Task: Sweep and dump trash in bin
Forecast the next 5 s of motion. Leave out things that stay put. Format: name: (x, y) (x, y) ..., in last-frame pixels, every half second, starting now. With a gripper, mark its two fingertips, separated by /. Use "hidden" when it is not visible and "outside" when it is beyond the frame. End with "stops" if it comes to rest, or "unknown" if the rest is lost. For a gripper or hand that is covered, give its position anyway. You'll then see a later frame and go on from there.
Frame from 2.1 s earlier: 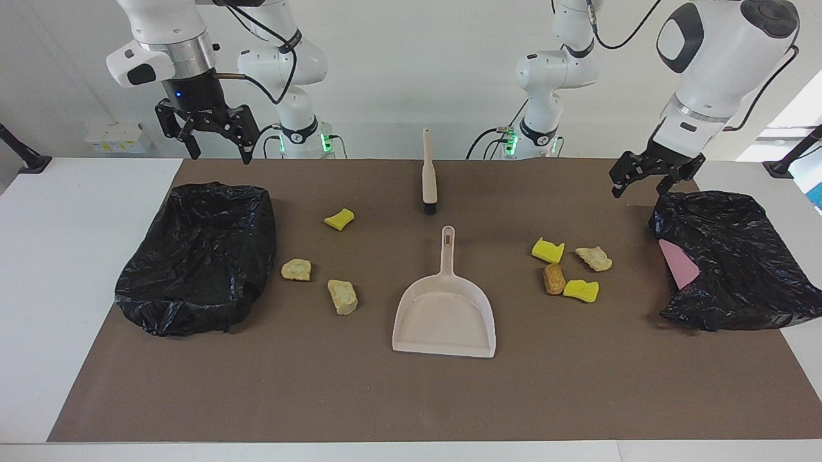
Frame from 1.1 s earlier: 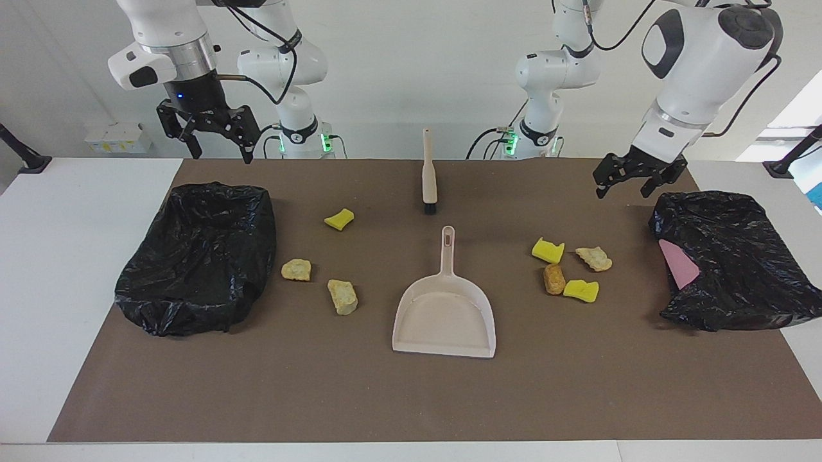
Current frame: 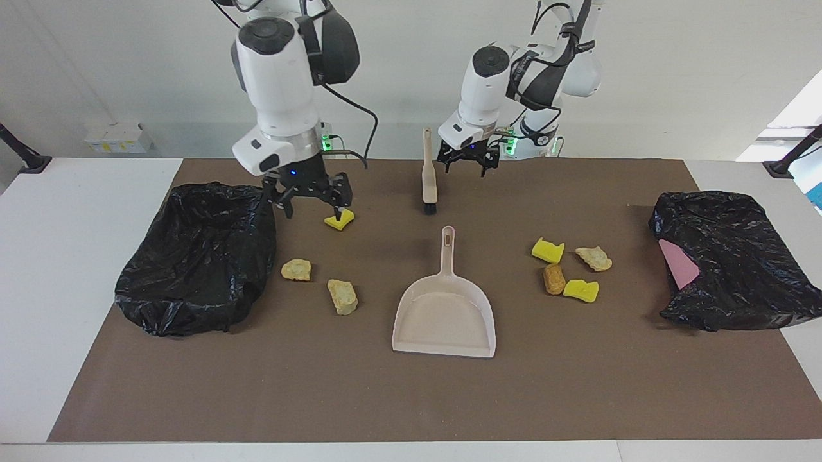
beige dustpan: (444, 309) (444, 309) (444, 309) (444, 309) (444, 309) (446, 309) (448, 309) (444, 305) (433, 295) (435, 287) (437, 281)
beige hand brush with black bristles: (429, 176) (429, 176) hidden hidden hidden hidden (501, 193) (549, 206) (600, 218) (605, 231) (579, 252)
yellow sponge piece: (581, 290) (581, 290) (581, 290) (581, 290) (581, 290) (581, 290) (581, 290) (581, 290) (581, 290) (581, 290) (566, 300)
beige and orange chunk: (593, 258) (593, 258) (593, 258) (593, 258) (593, 258) (593, 258) (593, 258) (593, 258) (593, 258) (588, 260) (566, 271)
robot's left gripper: (447, 171)/(479, 175) (412, 155)/(441, 160) (419, 155)/(433, 157) (429, 158)/(437, 159) (441, 157)/(449, 157) (458, 160)/(466, 159) (483, 168)/(490, 166) (525, 182)/(532, 178) (576, 194)/(584, 191) (587, 206)/(595, 204) (561, 226)/(569, 225)
robot's right gripper: (293, 216)/(337, 218) (378, 252)/(418, 255) (421, 263)/(459, 264) (436, 258)/(469, 259) (435, 258)/(463, 260) (441, 259)/(454, 260) (435, 254)/(447, 253) (397, 260)/(406, 253) (375, 272)/(380, 262) (380, 279)/(381, 268) (383, 283)/(383, 272)

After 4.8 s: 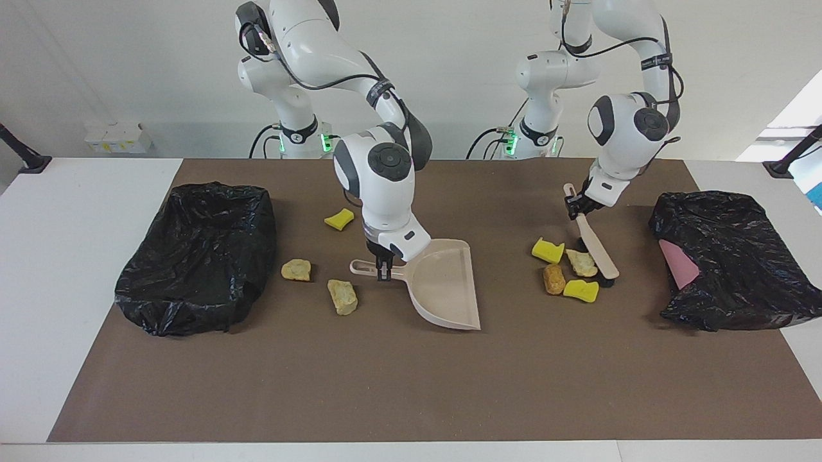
beige hand brush with black bristles: (592, 241) (562, 267) (513, 266) (477, 259) (498, 259) (501, 246) (466, 238) (489, 253) (526, 289) (528, 309) (505, 298)
yellow sponge piece: (547, 250) (532, 251) (505, 250) (475, 254) (468, 255) (467, 255) (446, 256) (464, 272) (480, 285) stops
yellow sponge piece: (581, 290) (545, 313) (506, 322) (496, 327) (495, 329) (495, 329) (495, 329) (495, 329) (495, 329) (495, 329) (483, 316)
brown nugget: (554, 278) (524, 290) (475, 293) (431, 285) (423, 284) (423, 284) (422, 284) stops
beige and orange chunk: (582, 262) (544, 283) (493, 287) (452, 286) (444, 286) (444, 286) (443, 286) (444, 294) stops
robot's left gripper: (572, 219)/(580, 217) (543, 240)/(551, 239) (488, 237)/(496, 238) (457, 228)/(466, 230) (477, 229)/(486, 229) (491, 220)/(498, 219) (440, 211)/(448, 210) (464, 228)/(472, 227) (511, 260)/(520, 259) (525, 285)/(535, 286) (510, 267)/(519, 270)

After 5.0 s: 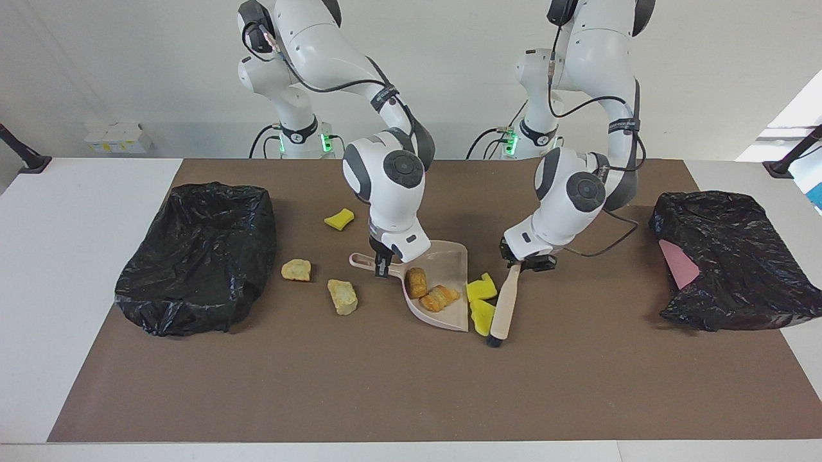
beige dustpan: (430, 281) (431, 282) (432, 284) (432, 285) (418, 287) (350, 280) (269, 243) (188, 224) (170, 218) (159, 214) (147, 209)
beige hand brush with black bristles: (505, 298) (491, 282) (477, 266) (491, 263) (503, 256) (481, 229) (465, 205) (459, 199) stops
yellow sponge piece: (480, 287) (461, 275) (442, 262) (442, 263) (430, 265) (365, 255) (287, 218) (207, 201) (193, 199) (190, 197) (200, 204)
yellow sponge piece: (483, 316) (468, 301) (454, 287) (458, 289) (447, 292) (381, 283) (298, 245) (220, 228) (211, 223) (226, 217) (226, 212)
brown nugget: (416, 282) (416, 284) (416, 285) (416, 287) (402, 290) (330, 282) (247, 244) (167, 225) (159, 218) (181, 216) (203, 225)
beige and orange chunk: (439, 298) (437, 296) (435, 294) (437, 295) (422, 299) (355, 291) (273, 251) (195, 230) (186, 225) (213, 223) (227, 221)
robot's left gripper: (509, 266)/(519, 270) (463, 235)/(471, 239) (469, 236)/(478, 238) (473, 236)/(482, 235) (484, 229)/(492, 227) (462, 205)/(470, 203) (450, 182)/(458, 181) (445, 179)/(457, 178) (449, 196)/(479, 194) (482, 227)/(515, 225) (519, 247)/(554, 244)
robot's right gripper: (379, 276)/(381, 265) (379, 276)/(381, 265) (380, 278)/(382, 267) (380, 281)/(382, 270) (365, 282)/(367, 271) (287, 272)/(291, 261) (199, 231)/(205, 220) (118, 212)/(124, 202) (101, 205)/(104, 196) (92, 199)/(94, 188) (85, 187)/(87, 176)

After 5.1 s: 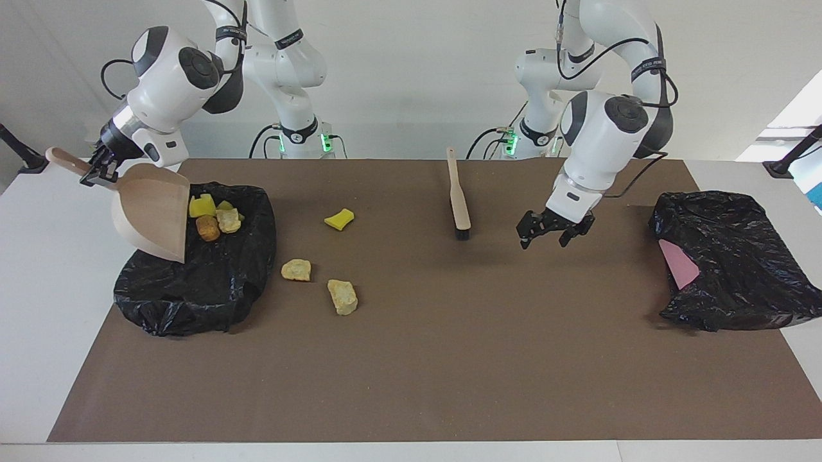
beige dustpan: (145, 208) (154, 210) (206, 244) (299, 294) (372, 320) (437, 327) (461, 326) (470, 322) stops
robot's left gripper: (526, 246)/(561, 244) (565, 234)/(604, 234) (608, 209)/(652, 211) (619, 196)/(663, 199) (628, 188)/(672, 190) (625, 186)/(669, 188) (618, 184)/(662, 185) (619, 185)/(663, 187) (618, 185)/(663, 187) (598, 198)/(643, 202) (539, 229)/(582, 236)
robot's right gripper: (86, 182)/(88, 171) (84, 166)/(89, 155) (135, 198)/(144, 188) (252, 236)/(264, 230) (345, 257)/(359, 254) (421, 268)/(434, 268) (457, 269)/(469, 269) (458, 269)/(470, 269) (457, 267)/(475, 267) (459, 222)/(488, 222) (453, 176)/(484, 175)

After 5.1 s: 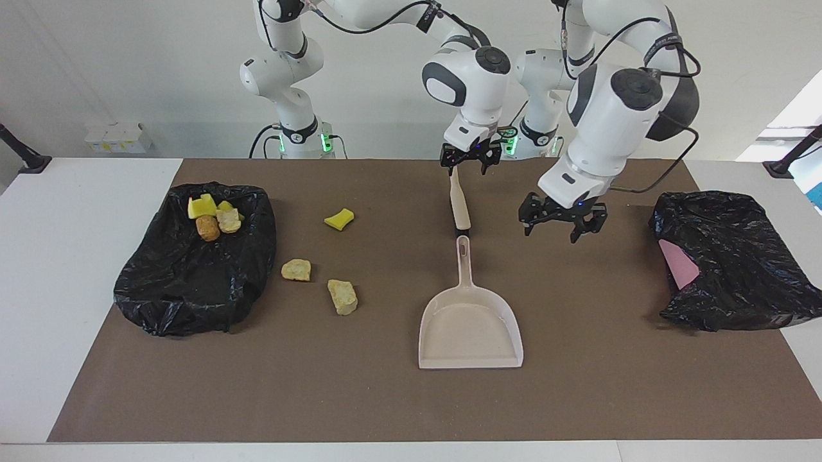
beige dustpan: (470, 322) (470, 322) (470, 322) (463, 325) (478, 329) (488, 315) (486, 286) (485, 257) (479, 247) (472, 250) (465, 254)
beige hand brush with black bristles: (459, 199) (459, 199) (459, 199) (459, 199) (459, 195) (399, 200) (332, 230) (291, 245) (283, 250) (299, 257) (332, 268)
small pale yellow chunk: (297, 269) (297, 269) (297, 269) (297, 269) (297, 269) (297, 269) (297, 269) (297, 269) (297, 270) (308, 273) (344, 282)
large pale yellow chunk: (342, 296) (342, 296) (342, 296) (342, 296) (342, 296) (342, 296) (342, 296) (342, 296) (342, 296) (348, 297) (370, 299)
robot's left gripper: (527, 234)/(569, 240) (475, 255)/(513, 260) (453, 261)/(488, 265) (456, 265)/(469, 266) (473, 266)/(486, 268) (501, 251)/(514, 255) (527, 235)/(538, 243) (534, 219)/(541, 228) (532, 218)/(538, 228) (520, 218)/(526, 227) (515, 221)/(520, 230)
robot's right gripper: (451, 174)/(482, 173) (440, 166)/(468, 164) (438, 164)/(460, 163) (449, 164)/(457, 163) (451, 163)/(460, 162) (402, 155)/(412, 156) (341, 184)/(351, 186) (293, 198)/(303, 200) (290, 202)/(300, 204) (297, 213)/(307, 215) (319, 229)/(329, 229)

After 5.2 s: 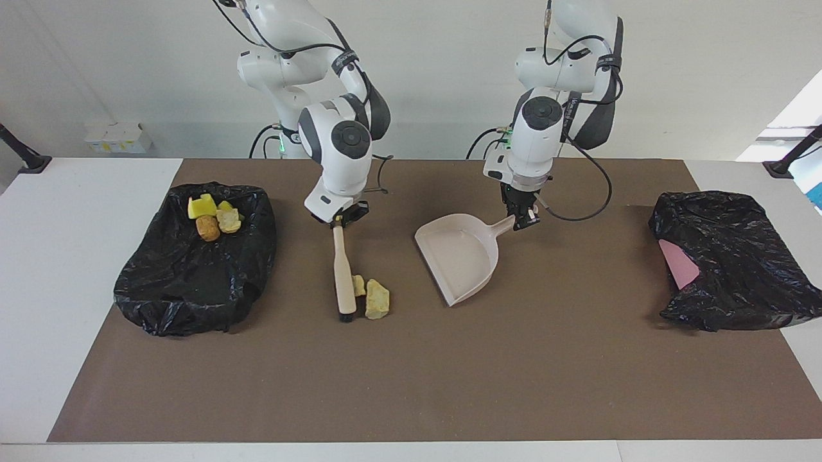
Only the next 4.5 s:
beige dustpan: (462, 255) (456, 260) (452, 264) (448, 264) (447, 262) (446, 261) (445, 256) (438, 246) (429, 238) (426, 235)
beige hand brush with black bristles: (343, 271) (396, 243) (411, 228) (413, 220) (381, 251) (387, 261) (401, 244) (374, 227) (335, 212) (316, 208)
small pale yellow chunk: (355, 285) (411, 258) (426, 242) (430, 240) (430, 239) (430, 237) (431, 232) (427, 222) (418, 215) (415, 212)
large pale yellow chunk: (376, 299) (422, 285) (406, 284) (403, 284) (403, 283) (416, 274) (433, 258) (430, 246) (421, 238) (417, 236)
robot's left gripper: (510, 220)/(516, 229) (503, 225)/(509, 234) (500, 232)/(506, 241) (497, 233)/(503, 242) (497, 233)/(502, 242) (497, 233)/(502, 242) (498, 233)/(501, 242) (494, 231)/(495, 241) (481, 225)/(482, 235) (477, 221)/(478, 230)
robot's right gripper: (333, 226)/(343, 225) (376, 205)/(385, 203) (388, 189)/(397, 186) (395, 179)/(404, 177) (351, 209)/(360, 207) (359, 228)/(368, 226) (387, 201)/(395, 197) (361, 178)/(371, 178) (337, 162)/(346, 164) (325, 161)/(333, 164)

